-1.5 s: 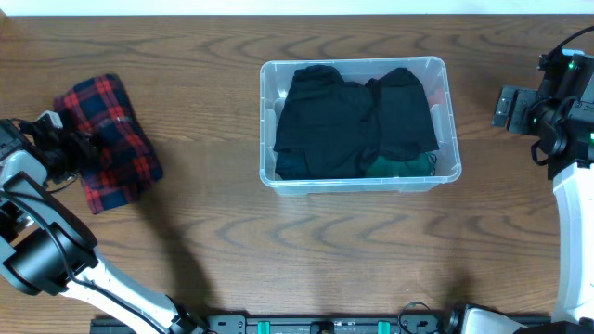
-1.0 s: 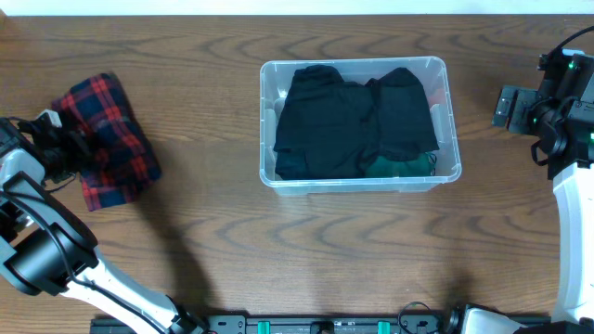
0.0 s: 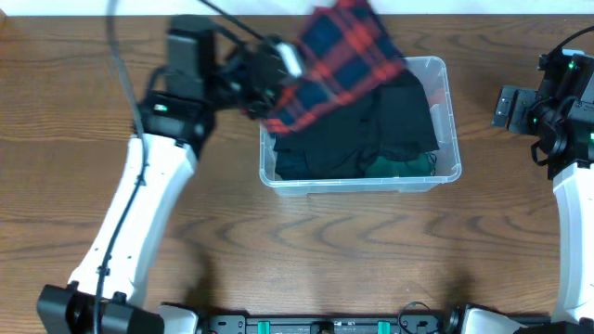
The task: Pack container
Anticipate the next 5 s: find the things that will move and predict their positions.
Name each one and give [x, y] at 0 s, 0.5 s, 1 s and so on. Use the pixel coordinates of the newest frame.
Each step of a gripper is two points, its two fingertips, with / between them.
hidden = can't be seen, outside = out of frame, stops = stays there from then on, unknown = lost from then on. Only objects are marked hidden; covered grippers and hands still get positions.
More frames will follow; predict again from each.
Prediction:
red and navy plaid folded shirt: [333, 67] [342, 90] [351, 114] [359, 137] [357, 134] stops
robot's left gripper: [300, 71]/[301, 75] [335, 109]/[336, 112] [348, 128]/[348, 131] [353, 134]/[354, 137] [353, 93]/[362, 140] [365, 100]/[365, 101] [363, 115]/[363, 116] [368, 92]/[370, 95] [263, 20]/[301, 49] [172, 29]/[216, 43] [168, 32]/[212, 45]

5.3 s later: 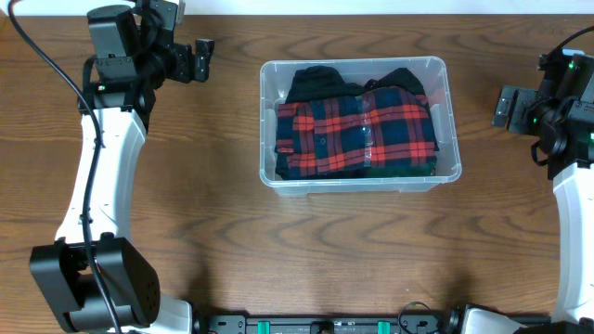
robot's right gripper: [504, 99]/[561, 107] [504, 99]/[561, 107] [510, 102]/[572, 111] [472, 139]/[538, 137] [439, 166]/[495, 160] [425, 176]/[477, 168] [421, 184]/[471, 177] [420, 190]/[470, 183] stops

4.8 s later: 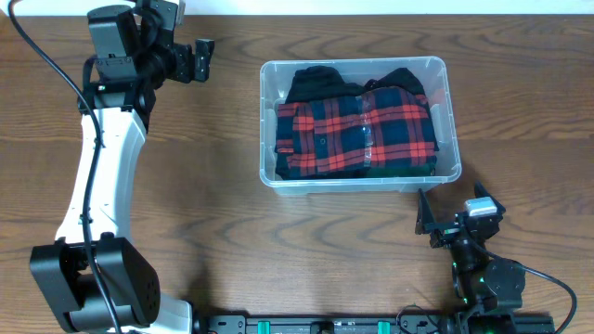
robot's left gripper: [168, 32]/[212, 45] [168, 32]/[212, 45] [172, 50]/[215, 63] [190, 145]/[230, 156] [201, 202]/[239, 214] [201, 203]/[239, 216] [199, 200]/[239, 214] [188, 182]/[233, 199] [183, 181]/[231, 195] [166, 185]/[214, 187] [166, 185]/[214, 187]

